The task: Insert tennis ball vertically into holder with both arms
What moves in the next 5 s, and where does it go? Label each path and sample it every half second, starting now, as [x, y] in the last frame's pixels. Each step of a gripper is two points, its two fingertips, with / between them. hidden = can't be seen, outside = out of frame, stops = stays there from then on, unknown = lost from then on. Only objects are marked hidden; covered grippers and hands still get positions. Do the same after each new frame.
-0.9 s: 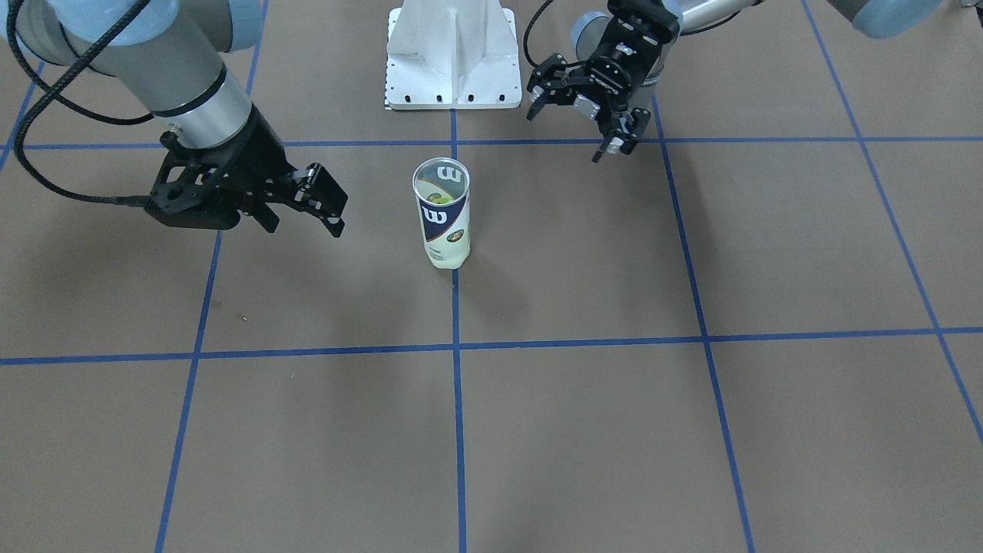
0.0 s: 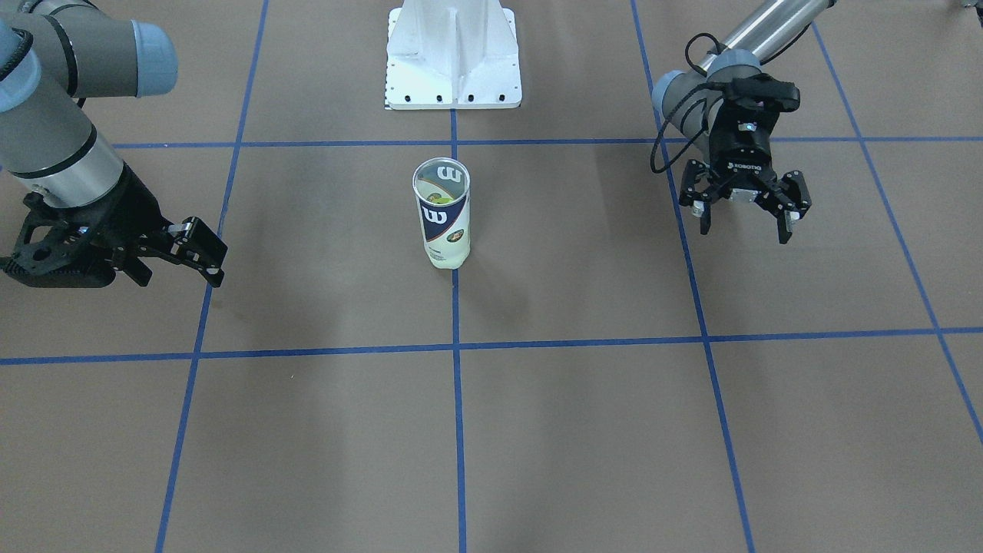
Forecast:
robot's left gripper: [784, 239]/[710, 231] [797, 284]/[722, 267] [870, 355]/[785, 331] [978, 390]/[894, 369] outside/[936, 309] outside/[932, 266] outside/[945, 245] outside/[948, 236] outside/[949, 227] outside/[981, 226] outside
robot's right gripper: [222, 279]/[156, 279] [218, 282]/[150, 282] [211, 288]/[143, 287] [166, 310]/[94, 311] [87, 315]/[12, 318] outside outside outside stops

